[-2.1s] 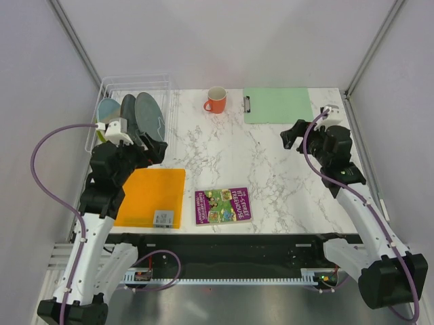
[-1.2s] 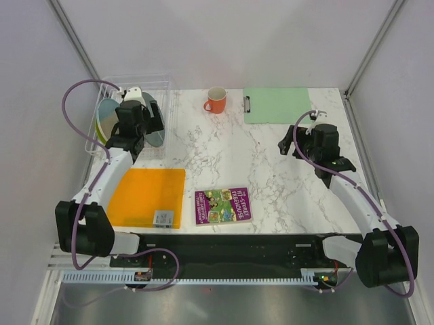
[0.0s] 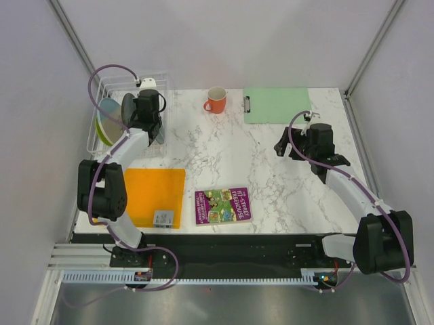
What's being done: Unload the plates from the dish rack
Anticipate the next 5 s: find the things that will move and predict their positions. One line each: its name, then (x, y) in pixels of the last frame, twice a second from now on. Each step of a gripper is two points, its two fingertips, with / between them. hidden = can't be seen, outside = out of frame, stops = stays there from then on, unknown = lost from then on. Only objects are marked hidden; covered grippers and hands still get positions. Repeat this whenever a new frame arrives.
grey-green plate: (153, 118) hidden (170, 103) (213, 155) (221, 148) (241, 150) (274, 148) (276, 159) (275, 163) stops
robot's left gripper: (145, 110)/(145, 110) (145, 103)/(145, 103) (157, 96)/(157, 96) (198, 144)/(198, 144) (206, 141)/(206, 141) (204, 147)/(209, 145) (160, 139)/(180, 136) (139, 142)/(162, 138) (137, 138)/(161, 134) (114, 125)/(134, 116) (115, 117)/(132, 112)
robot's right gripper: (276, 147)/(296, 149) (276, 148)/(296, 151) (271, 140)/(289, 142) (247, 144)/(260, 144) (240, 147)/(249, 147) (249, 146)/(249, 146) (296, 148)/(297, 148) (294, 158)/(294, 158) (293, 165)/(300, 172) (307, 152)/(322, 161) (306, 149)/(321, 157)

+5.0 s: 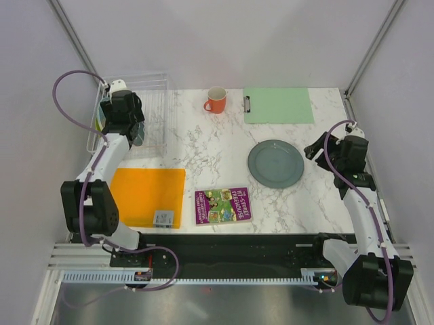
glossy dark teal plate: (132, 119) (134, 118) (137, 117) hidden (187, 124) (223, 156) (227, 157) (233, 160) (272, 157) (273, 156) (273, 161)
robot's left gripper: (115, 118)/(133, 113) (121, 115)/(121, 115) (124, 114)/(124, 114) (124, 99)/(124, 99) (176, 129)/(176, 129) (203, 147)/(203, 147) (207, 153)/(207, 153) (201, 154)/(211, 151) (162, 150)/(182, 149) (151, 155)/(173, 153) (151, 156)/(173, 153)
robot's right gripper: (306, 149)/(321, 157) (302, 151)/(318, 160) (302, 152)/(317, 160) (299, 152)/(313, 159) (283, 144)/(295, 148) (254, 153)/(265, 155) (245, 155)/(249, 156) (254, 158)/(254, 158) (290, 159)/(290, 159) (291, 159)/(291, 159) (284, 165)/(294, 171)

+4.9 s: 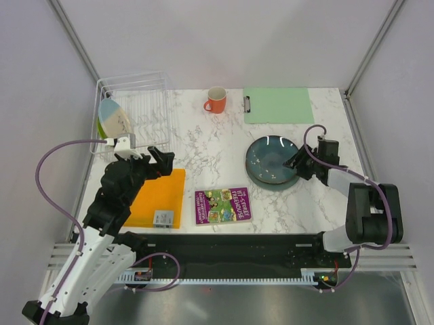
cream and light blue plate: (115, 123) (115, 123) hidden hidden (115, 123) (116, 122) (114, 120) (126, 111) (166, 128) (202, 148) (216, 154)
robot's left gripper: (151, 155)/(172, 153) (150, 156)/(172, 153) (128, 138)/(154, 132) (91, 129)/(115, 120) (89, 124)/(110, 116) (104, 120)/(104, 120) (104, 120)/(104, 120) (92, 104)/(92, 104) (148, 132)/(148, 132) (177, 145)/(177, 145) (194, 157)/(194, 157)
robot's right gripper: (285, 164)/(293, 170) (286, 169)/(299, 177) (298, 157)/(314, 165) (296, 158)/(313, 165) (294, 158)/(310, 165) (292, 158)/(308, 165) (291, 159)/(307, 166) (290, 157)/(306, 163) (273, 147)/(286, 150) (240, 151)/(252, 153) (231, 151)/(237, 153)

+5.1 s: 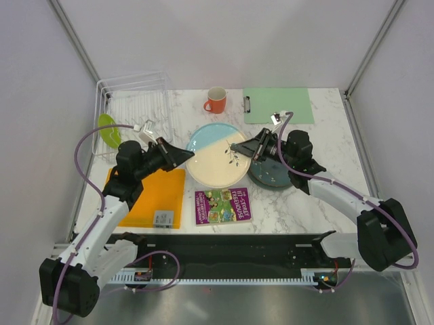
cream and light blue plate: (218, 155) (250, 156) (275, 155) (272, 155) (272, 162) stops
robot's left gripper: (193, 153)/(193, 153) (170, 157)/(181, 155) (162, 159)/(174, 157) (162, 162)/(175, 159) (162, 162)/(175, 160) (150, 153)/(167, 149) (93, 136)/(114, 125) (91, 129)/(109, 119) (98, 129)/(114, 120) (98, 131)/(110, 124) (104, 131)/(104, 131)
robot's right gripper: (233, 148)/(234, 149) (274, 146)/(277, 147) (288, 149)/(290, 150) (284, 150)/(288, 153) (280, 161)/(292, 168) (286, 165)/(301, 171) (291, 154)/(310, 159) stops

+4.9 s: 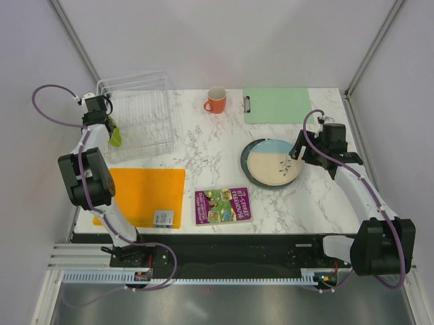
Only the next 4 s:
small lime green plate: (111, 130) (108, 121) (114, 96) (188, 137) (219, 155) (247, 151) (274, 149) (272, 156) (260, 157)
robot's left gripper: (102, 131)/(104, 130) (98, 122)/(98, 122) (106, 102)/(106, 102) (192, 152)/(192, 152) (209, 159)/(209, 159) (203, 165)/(211, 163) (158, 174)/(171, 170) (152, 174)/(165, 171) (141, 168)/(163, 163)
robot's right gripper: (291, 153)/(309, 157) (290, 154)/(308, 158) (287, 149)/(305, 153) (259, 148)/(271, 148) (235, 158)/(246, 157) (249, 153)/(250, 153) (283, 153)/(284, 153) (279, 158)/(285, 160) (281, 154)/(303, 160)

